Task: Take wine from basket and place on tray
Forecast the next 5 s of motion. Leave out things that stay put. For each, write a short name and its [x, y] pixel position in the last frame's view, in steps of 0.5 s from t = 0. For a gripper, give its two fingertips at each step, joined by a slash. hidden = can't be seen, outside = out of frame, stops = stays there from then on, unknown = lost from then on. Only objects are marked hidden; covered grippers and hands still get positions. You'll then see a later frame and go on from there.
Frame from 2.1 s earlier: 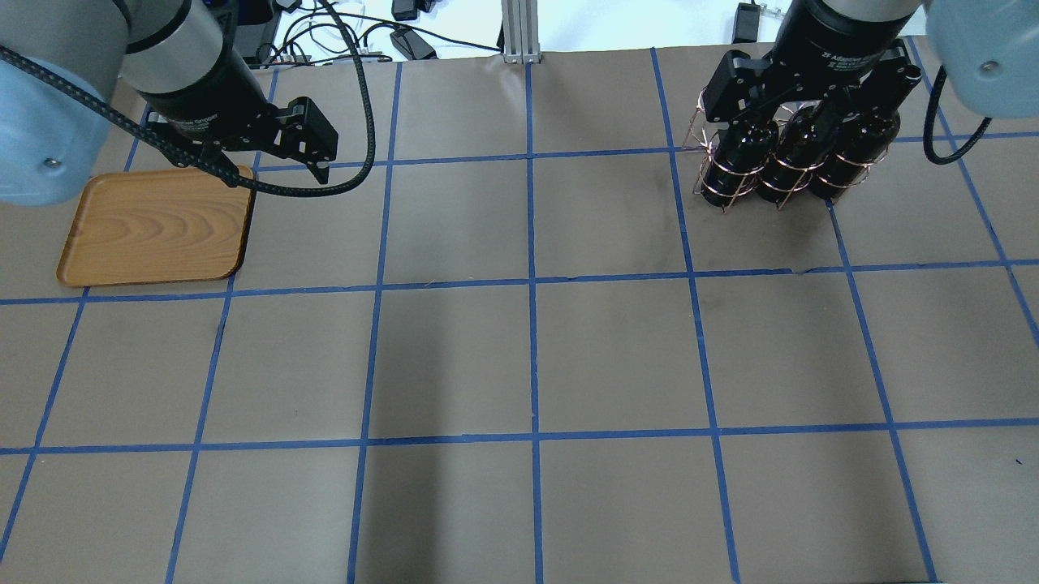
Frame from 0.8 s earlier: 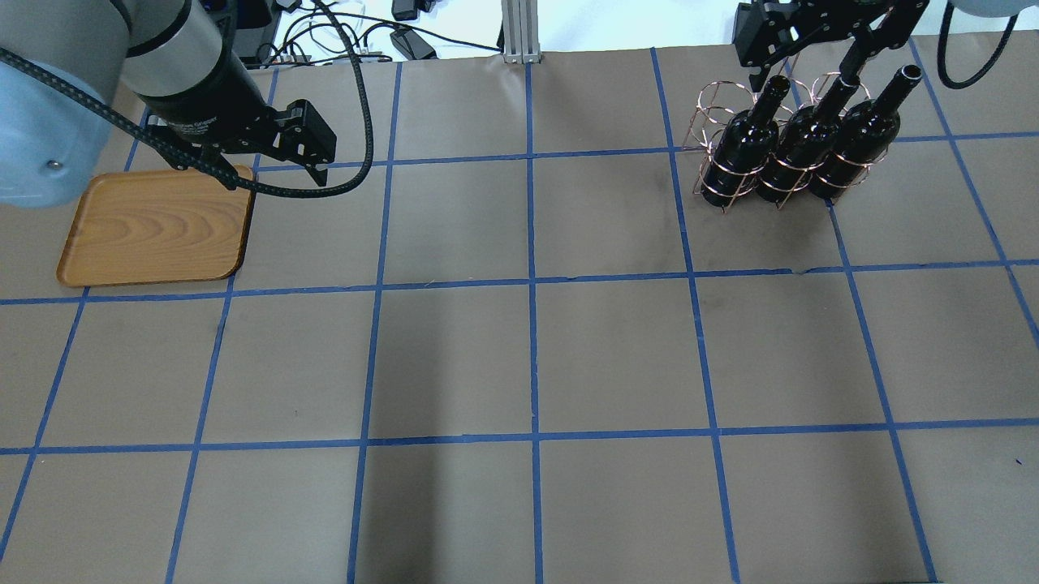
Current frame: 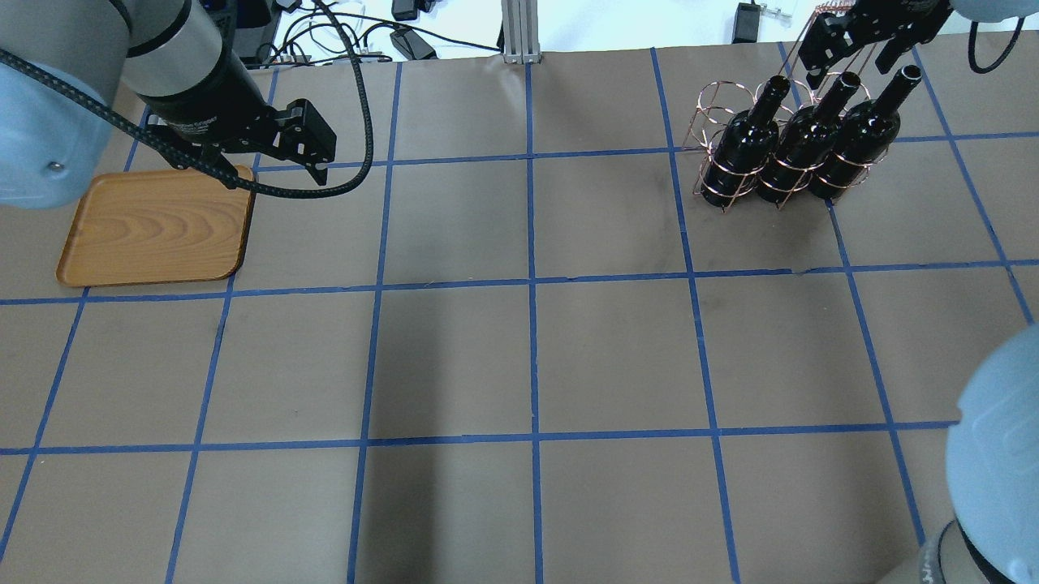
dark wine bottle: [804, 146] [804, 146] [804, 146] [812, 143] [851, 129] [756, 191] [614, 240] [512, 269] [398, 307] [382, 311] [370, 315]
robot's left gripper: [237, 181]/[319, 177] [238, 182]/[320, 178] [238, 182]/[320, 178] [238, 182]/[320, 178] [236, 181]/[318, 177] [223, 180]/[305, 174] [152, 172]/[236, 160] [84, 166]/[170, 157] [20, 173]/[106, 167] stops
robot's right gripper: [819, 77]/[888, 62] [817, 90]/[875, 78] [825, 94]/[855, 89] [842, 73]/[867, 69] [892, 53]/[923, 47] [778, 135]/[810, 133] [604, 191]/[633, 192] [457, 242]/[483, 247] [366, 279]/[390, 285] [334, 275]/[358, 282] [342, 286]/[366, 293]

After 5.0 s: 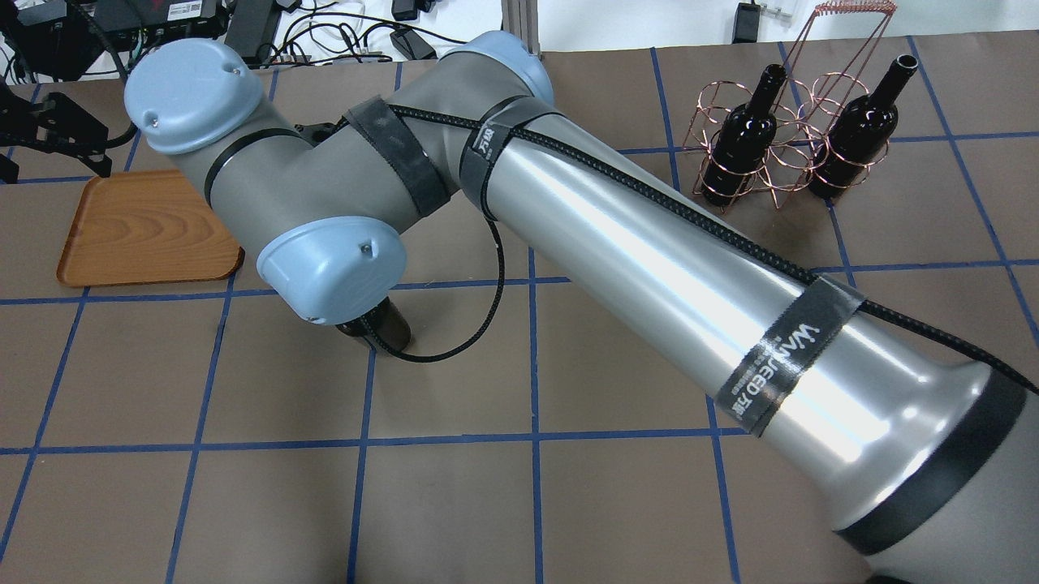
robot's left gripper: [19, 175]/[105, 169] [22, 175]/[107, 169] [26, 178]/[112, 172] [30, 188]/[115, 183] [62, 194]/[143, 185] [179, 192]/[257, 183] [264, 242]/[342, 238] [285, 269]/[360, 266] [296, 285]/[367, 283] [305, 293]/[371, 290] [317, 296]/[366, 293]
robot's right gripper: [342, 286]/[366, 292] [343, 288]/[367, 295] [333, 284]/[367, 294] [338, 263]/[387, 273] [510, 184]/[578, 184] [728, 139]/[819, 128] [767, 119]/[860, 109] [737, 101]/[832, 93] [697, 115]/[792, 111] [688, 118]/[782, 115] [704, 108]/[799, 105]

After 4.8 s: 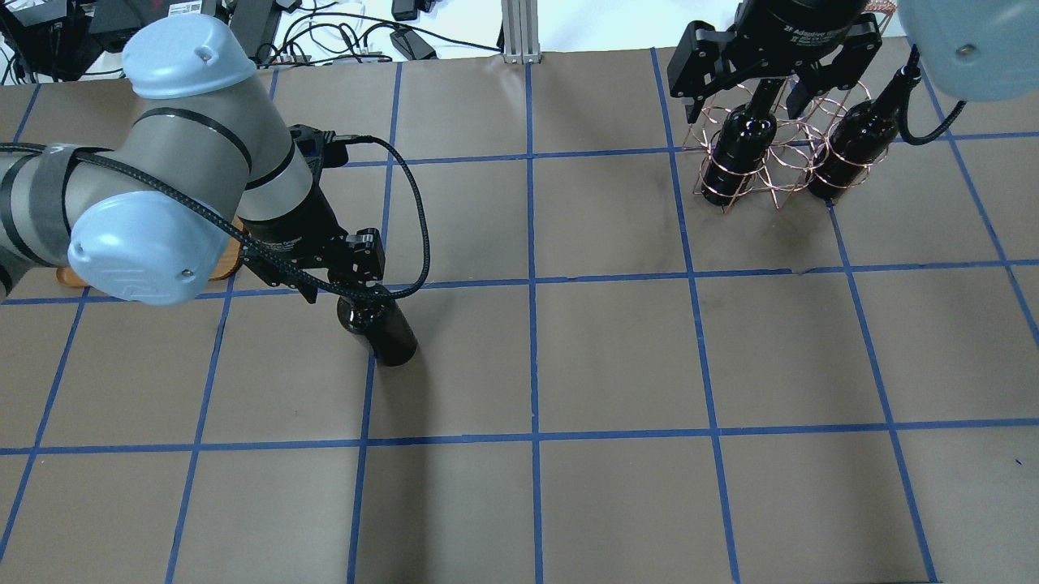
dark wine bottle: [375, 318] [372, 312] [367, 304] [305, 248] [199, 195] [131, 186] [110, 185] [112, 184] [118, 181] stops
robot's left gripper: [312, 295]/[370, 292] [329, 295]/[355, 293] [326, 282]/[351, 280] [271, 222]/[299, 222] [135, 162]/[162, 163] [48, 146]/[73, 146] [31, 155]/[54, 154] [40, 159]/[63, 158] [46, 157]/[72, 156] [3, 135]/[71, 133] [60, 111]/[141, 107]
robot's right gripper: [694, 113]/[789, 110] [730, 100]/[826, 99] [733, 103]/[829, 102] [730, 102]/[825, 102] [730, 102]/[825, 102] [729, 102]/[824, 102] [727, 108]/[822, 108] [728, 130]/[821, 129] [729, 149]/[823, 149] stops

